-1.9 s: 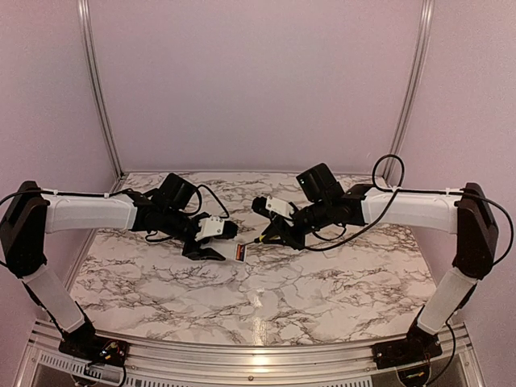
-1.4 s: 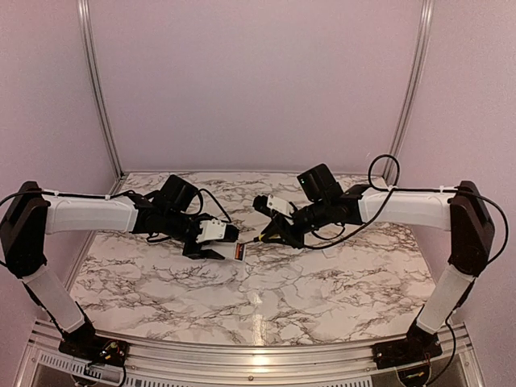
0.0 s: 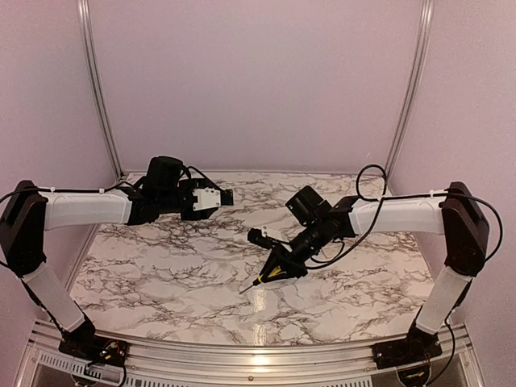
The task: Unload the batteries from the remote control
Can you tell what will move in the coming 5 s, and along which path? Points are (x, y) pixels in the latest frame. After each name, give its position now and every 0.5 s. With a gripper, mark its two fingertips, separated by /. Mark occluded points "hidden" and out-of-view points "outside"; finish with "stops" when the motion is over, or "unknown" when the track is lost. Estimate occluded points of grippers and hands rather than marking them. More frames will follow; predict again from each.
white remote control: hidden (223, 221) (225, 223) (229, 225) (231, 227) (232, 228) (231, 231) (227, 236) (221, 243) (219, 247) (221, 249)
yellow screwdriver: (264, 278) (268, 223) (270, 210) (271, 209) (271, 210) (270, 212) (267, 215) (265, 217) hidden hidden hidden
red-orange battery: hidden (239, 223) (242, 225) (246, 228) (248, 229) (250, 230) (249, 232) (244, 238) (238, 245) (235, 248) hidden
robot's left gripper: (214, 188)/(216, 208) (222, 204)/(220, 225) (226, 217)/(224, 238) (232, 217)/(232, 237) (236, 219)/(237, 239) (237, 218)/(238, 238) (237, 220)/(238, 240) (232, 225)/(233, 245) (226, 233)/(225, 252) stops
robot's right gripper: (263, 279)/(263, 276) (267, 218)/(268, 214) (266, 208)/(268, 205) (263, 205)/(267, 204) (267, 211)/(271, 210) (265, 214)/(268, 214) (264, 216)/(268, 216) (255, 222)/(259, 221) (245, 230)/(249, 230) (244, 232)/(248, 232) (247, 239)/(251, 239)

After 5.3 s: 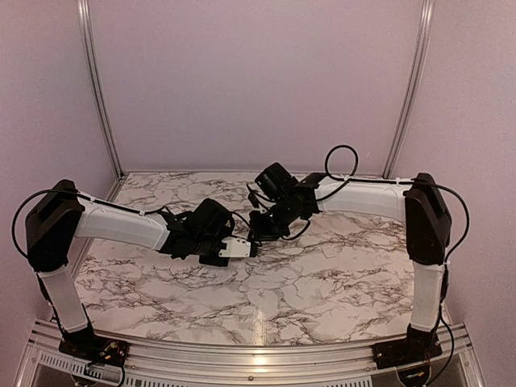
white remote control: (223, 251) (221, 248) (220, 249) (222, 258) (224, 267) (225, 268) (224, 266) (230, 256) (242, 248) stops
yellow screwdriver: hidden (272, 246) (284, 238) (278, 225) (277, 249) (270, 252) (266, 249) (276, 237) (283, 228) hidden hidden
red-orange battery: hidden hidden (236, 251) (239, 262) (240, 273) (239, 276) (239, 273) (247, 261) (259, 248) stops
robot's left gripper: (228, 237)/(226, 256) (220, 231)/(219, 250) (221, 237)/(221, 256) (227, 245)/(226, 265) (231, 258)/(225, 277) (231, 259)/(223, 278) (229, 261)/(221, 280) (235, 245)/(233, 265) (246, 236)/(250, 256) stops
robot's right gripper: (251, 242)/(255, 242) (273, 256)/(277, 255) (287, 249)/(291, 249) (273, 221)/(276, 220) (275, 260)/(277, 257) (268, 257)/(268, 252) (264, 255)/(264, 250) (273, 240)/(276, 238) (279, 231)/(283, 231) (276, 236)/(280, 235) (276, 234)/(280, 234)

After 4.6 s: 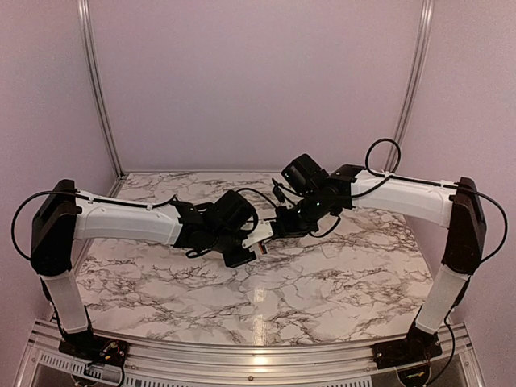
white remote control: (244, 249) (244, 249) (246, 248) (246, 249) (239, 254) (235, 255) (235, 241) (234, 227) (224, 236) (221, 242) (224, 240)
yellow screwdriver: hidden hidden hidden hidden hidden hidden hidden hidden (299, 224) (293, 224) (279, 210)
red-orange battery: (261, 248) (261, 247) (264, 245) (263, 246) (254, 252) (249, 253) (250, 239) (249, 225) (238, 232) (235, 238) (237, 237)
robot's left gripper: (247, 239)/(253, 258) (246, 239)/(253, 257) (247, 238)/(255, 256) (248, 240)/(256, 257) (239, 249)/(249, 265) (233, 249)/(244, 263) (233, 231)/(248, 236) (229, 224)/(243, 230) (217, 231)/(228, 245) (217, 235)/(225, 253) (219, 232)/(225, 253)
robot's right gripper: (275, 236)/(279, 235) (276, 233)/(280, 233) (274, 236)/(278, 236) (275, 237)/(279, 237) (266, 246)/(270, 246) (260, 243)/(263, 243) (261, 259)/(265, 257) (283, 246)/(287, 244) (297, 223)/(301, 222) (287, 223)/(290, 222) (275, 205)/(278, 206)

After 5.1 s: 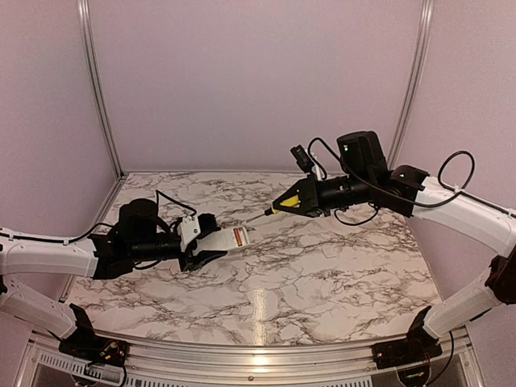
white remote control: (224, 240) (229, 240) (231, 240) (231, 243) (231, 245) (231, 247) (226, 261) (224, 276) (221, 274) (220, 272) (221, 267)
yellow screwdriver: (277, 208) (271, 218) (272, 216) (274, 221) (276, 228) (275, 230) (272, 244) (268, 261) (266, 257) (266, 252) (268, 248)
red-orange battery: (238, 237) (243, 236) (245, 236) (245, 239) (246, 242) (246, 245) (243, 258) (240, 274) (238, 272) (238, 269) (241, 264)
robot's left gripper: (220, 231)/(226, 253) (224, 229)/(229, 252) (227, 229)/(232, 252) (229, 236)/(233, 258) (229, 236)/(234, 258) (228, 237)/(234, 257) (225, 253)/(230, 272) (224, 267)/(228, 285) (220, 266)/(225, 284) (221, 258)/(225, 278) (225, 254)/(228, 274)
robot's right gripper: (274, 204)/(277, 206) (267, 215)/(269, 216) (269, 214)/(272, 215) (269, 225)/(271, 226) (271, 228)/(272, 230) (269, 229)/(270, 230) (264, 245)/(265, 247) (261, 262)/(263, 263) (261, 262)/(263, 263) (258, 242)/(260, 243) (264, 248)/(266, 249)

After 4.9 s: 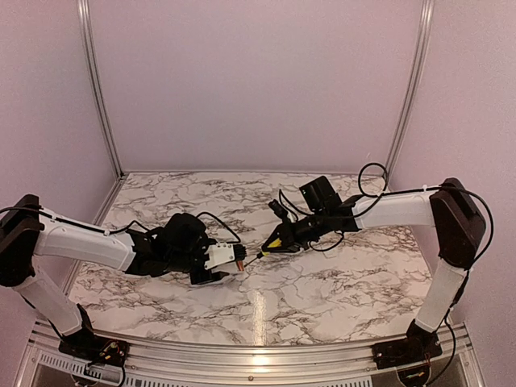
white remote control: (221, 268) (223, 265) (219, 264) (217, 262) (214, 258) (209, 264) (204, 275) stops
yellow screwdriver: (268, 249) (266, 246) (263, 245) (261, 243) (271, 237) (280, 245) (279, 252) (272, 264) (268, 268) stops
red-orange battery: (240, 264) (242, 263) (242, 266) (260, 272) (275, 272) (286, 271) (295, 269) (302, 269) stops
robot's left gripper: (224, 254)/(227, 274) (227, 252)/(230, 273) (224, 251)/(224, 272) (220, 243)/(218, 263) (217, 241)/(220, 261) (206, 249)/(217, 266) (199, 254)/(218, 276) (199, 249)/(219, 271) (197, 230)/(219, 254) (160, 180)/(187, 201) (111, 180)/(144, 189)
robot's right gripper: (264, 248)/(266, 249) (261, 245)/(264, 246) (255, 247)/(256, 248) (252, 243)/(253, 244) (265, 233)/(268, 234) (279, 249)/(282, 249) (275, 251)/(278, 251) (273, 256)/(283, 257) (273, 233)/(292, 232) (288, 164)/(312, 158) (327, 184)/(356, 170)

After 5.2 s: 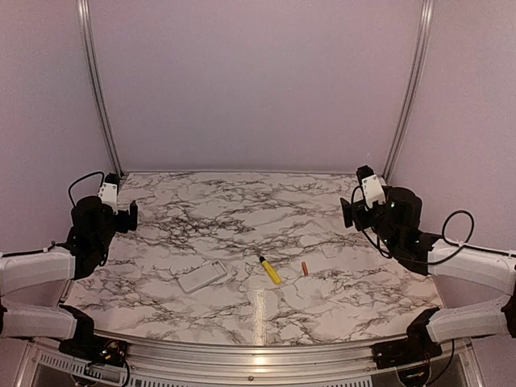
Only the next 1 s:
robot's right gripper: (343, 199)/(374, 187) (374, 215)/(405, 213) (377, 218)/(406, 218)

